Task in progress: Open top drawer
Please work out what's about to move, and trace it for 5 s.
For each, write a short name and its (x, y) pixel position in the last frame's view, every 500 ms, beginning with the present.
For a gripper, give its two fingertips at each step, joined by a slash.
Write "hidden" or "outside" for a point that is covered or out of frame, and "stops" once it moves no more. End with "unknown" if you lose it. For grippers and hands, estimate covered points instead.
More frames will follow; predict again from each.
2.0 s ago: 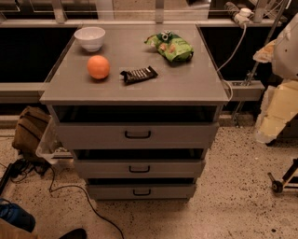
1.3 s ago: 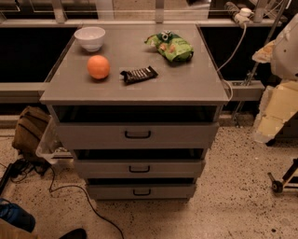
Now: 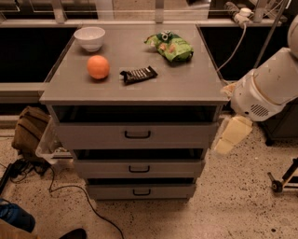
robot gripper: (222, 91)/(217, 154) (208, 98)/(198, 157) (205, 95)/(189, 153) (201, 98)/(186, 155) (190, 108)/(176, 163) (182, 110)/(169, 163) (174, 111)/(163, 162) (172, 111)/(162, 162) (167, 113)/(157, 163) (163, 115)/(153, 164) (161, 116)/(152, 165)

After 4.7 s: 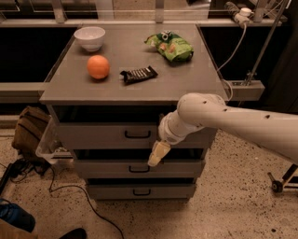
grey drawer with black handle: (137, 124) (137, 125) (137, 125) (137, 126) (137, 127) (136, 130) (136, 132) (136, 134) (136, 137) (136, 139) (136, 140)
robot gripper: (161, 115)/(152, 164) (161, 116)/(152, 166) (160, 117)/(152, 167) (159, 119)/(152, 169) (157, 120)/(150, 170) (156, 125)/(149, 176) (157, 127)/(149, 179) (156, 130)/(149, 183) (156, 134)/(147, 189) (155, 137)/(146, 193) (155, 140)/(145, 196)

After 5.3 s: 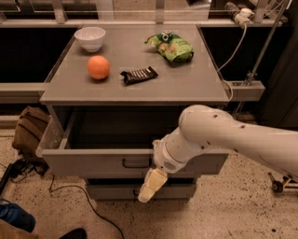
grey drawer with black handle: (136, 142) (136, 147) (136, 154) (135, 159) (135, 160) (135, 164) (135, 173) stops
robot gripper: (155, 142)/(143, 200) (157, 149)/(144, 209) (162, 162)/(146, 225) (166, 172)/(147, 237) (166, 173)/(147, 237) (166, 179)/(147, 237) (168, 192)/(149, 237) (178, 181)/(159, 237) (210, 162)/(191, 220) (253, 137)/(232, 191) (296, 112)/(274, 162)

